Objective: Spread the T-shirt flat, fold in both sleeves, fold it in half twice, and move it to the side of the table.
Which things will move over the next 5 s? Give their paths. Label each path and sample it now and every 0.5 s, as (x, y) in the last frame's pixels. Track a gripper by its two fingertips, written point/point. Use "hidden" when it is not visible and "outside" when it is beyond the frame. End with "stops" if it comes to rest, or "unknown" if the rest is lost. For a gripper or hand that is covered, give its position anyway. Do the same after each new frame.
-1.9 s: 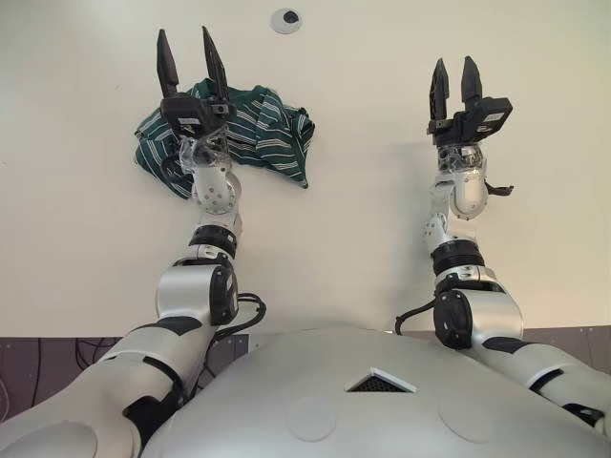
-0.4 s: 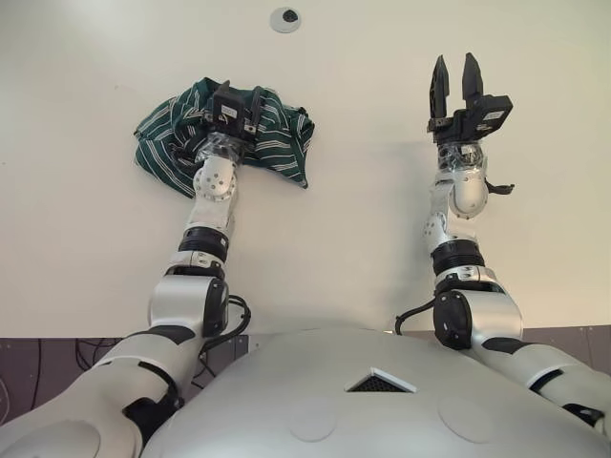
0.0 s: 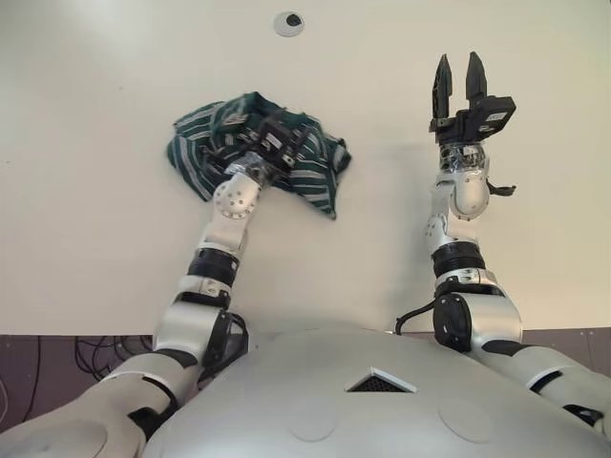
green striped T-shirt: (260, 151) (323, 177) (323, 177) (323, 177) (323, 177) (324, 177) (322, 176) (317, 176) (314, 176) (311, 176) (309, 166)
left gripper: (284, 109)/(308, 129) (359, 115)/(382, 137) (285, 61)/(314, 86) (283, 138)/(306, 157) (287, 149)/(294, 154) (272, 162)/(276, 169) (254, 160)/(257, 168) (232, 143)/(234, 152) (230, 138)/(233, 148) (226, 135)/(229, 146) (221, 111)/(224, 121)
right gripper: (445, 53)/(474, 52) (454, 41)/(483, 40) (470, 37)/(499, 36) (467, 37)/(495, 36) (462, 39)/(491, 37) (448, 59)/(471, 53) (414, 120)/(430, 106) (377, 186)/(389, 164) (368, 169)/(379, 149) (368, 167)/(373, 152) (375, 155)/(379, 147)

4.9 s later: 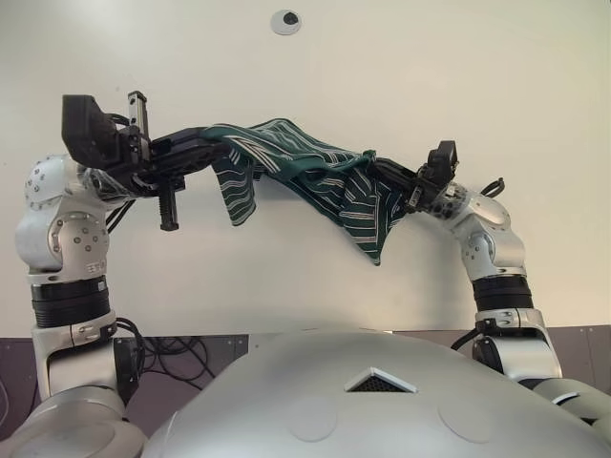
green striped T-shirt: (310, 176) (304, 129) (320, 62) (337, 31) (339, 55) (332, 115) (325, 175) (321, 208) (319, 218) (318, 208) (316, 188)
left gripper: (226, 135)/(229, 145) (199, 16)/(203, 26) outside outside outside outside (240, 291)/(238, 298) (242, 303)/(239, 311) (238, 266)/(233, 281) (233, 158)/(227, 183) (233, 105)/(231, 123)
right gripper: (367, 167)/(370, 159) (409, 107)/(412, 98) outside outside outside outside (412, 290)/(411, 282) (412, 304)/(411, 296) (428, 272)/(427, 257) (422, 171)/(425, 147) (369, 102)/(379, 81)

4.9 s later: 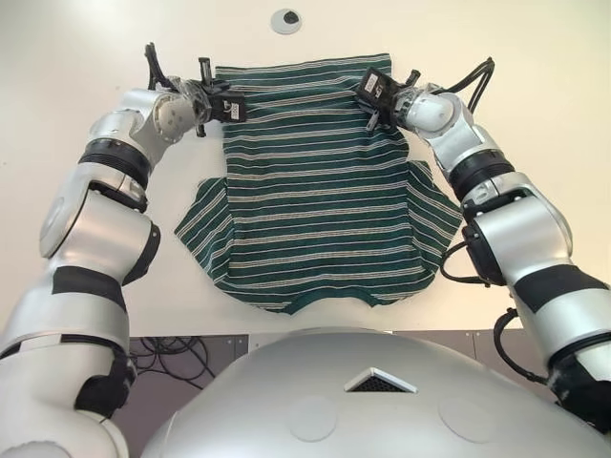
green striped T-shirt: (315, 189) (319, 185) (323, 181) (325, 179) (325, 179) (327, 178) (331, 177) (331, 177) (328, 177) stops
left gripper: (238, 94)/(236, 113) (212, 151)/(214, 167) (187, 209)/(193, 222) (182, 219)/(189, 228) (187, 213)/(191, 219) (222, 206)/(224, 209) (270, 206)/(272, 211) (285, 182)/(292, 195) (284, 162)/(293, 178) (284, 158)/(294, 174) (284, 155)/(294, 169)
right gripper: (364, 110)/(373, 88) (389, 70)/(401, 52) (414, 31)/(429, 16) (423, 19)/(439, 5) (422, 22)/(438, 8) (421, 25)/(438, 11) (445, 50)/(461, 38) (461, 152)/(472, 143) (448, 212)/(457, 204) (428, 216)/(435, 208) (408, 219)/(413, 212)

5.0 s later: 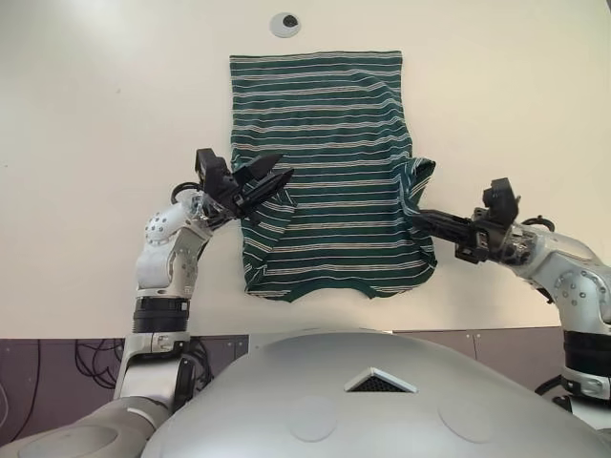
green striped T-shirt: (325, 177) (323, 177) (321, 176) (320, 176) (319, 176) (318, 184) (318, 215) (310, 197) (310, 173) (310, 167) (310, 166)
left gripper: (284, 155)/(294, 169) (253, 188)/(262, 205) (223, 221)/(230, 241) (231, 238)/(234, 264) (258, 247)/(256, 275) (261, 269)/(258, 279) (258, 292)/(255, 300) (247, 207)/(248, 216) (234, 130)/(236, 137) (228, 100)/(227, 109) (244, 116)/(253, 127)
right gripper: (408, 219)/(413, 212) (420, 226)/(425, 217) (432, 233)/(436, 221) (425, 235)/(425, 239) (406, 238)/(403, 261) (392, 263)/(398, 275) (397, 291)/(402, 298) (398, 213)/(399, 218) (391, 128)/(395, 121) (384, 98)/(382, 90) (388, 108)/(398, 98)

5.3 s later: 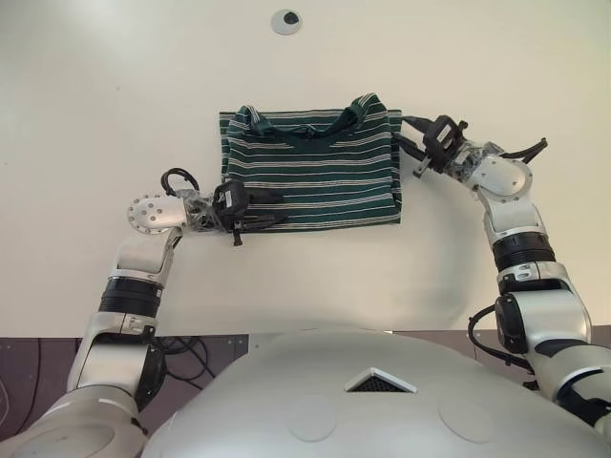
green striped T-shirt: (310, 166) (314, 157) (308, 156) (301, 155) (300, 155) (301, 157) (301, 158) (300, 158) (301, 177) (303, 201) (305, 224)
left gripper: (284, 198)/(288, 218) (266, 155)/(270, 177) (247, 150)/(252, 172) (227, 146)/(234, 168) (235, 161)/(238, 184) (249, 181)/(247, 206) (260, 198)/(255, 222) (261, 202)/(255, 215) (254, 210)/(249, 221) (244, 219)/(241, 230) (234, 229)/(234, 239)
right gripper: (392, 134)/(403, 117) (389, 181)/(394, 160) (366, 184)/(372, 165) (344, 186)/(349, 169) (348, 186)/(351, 183) (358, 184)/(360, 200) (364, 187)/(366, 213) (356, 204)/(363, 217) (358, 209)/(364, 218) (363, 210)/(367, 218) (368, 211)/(370, 219)

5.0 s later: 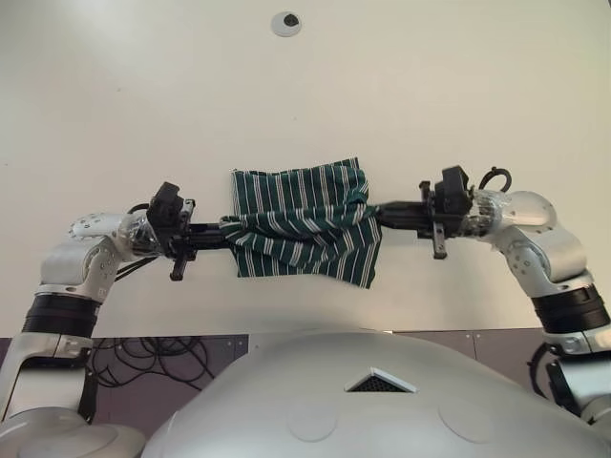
green striped T-shirt: (305, 224) (301, 209) (287, 194) (273, 176) (274, 164) (275, 152) (277, 146) (294, 161) (383, 176) (545, 164) (559, 172)
left gripper: (234, 229)/(234, 239) (240, 190)/(245, 200) (225, 165)/(238, 175) (210, 144)/(224, 155) (207, 131)/(225, 155) (205, 119)/(225, 155) (206, 112)/(228, 156) (231, 128)/(250, 170) (259, 121)/(277, 153) (246, 50)/(279, 54) (234, 54)/(270, 57)
right gripper: (368, 211)/(370, 219) (354, 161)/(359, 161) (341, 146)/(350, 130) (329, 141)/(340, 119) (338, 134)/(349, 113) (347, 127)/(357, 107) (341, 119)/(352, 98) (310, 131)/(320, 109) (360, 158)/(368, 136) (540, 160)/(551, 134) (573, 81)/(609, 46)

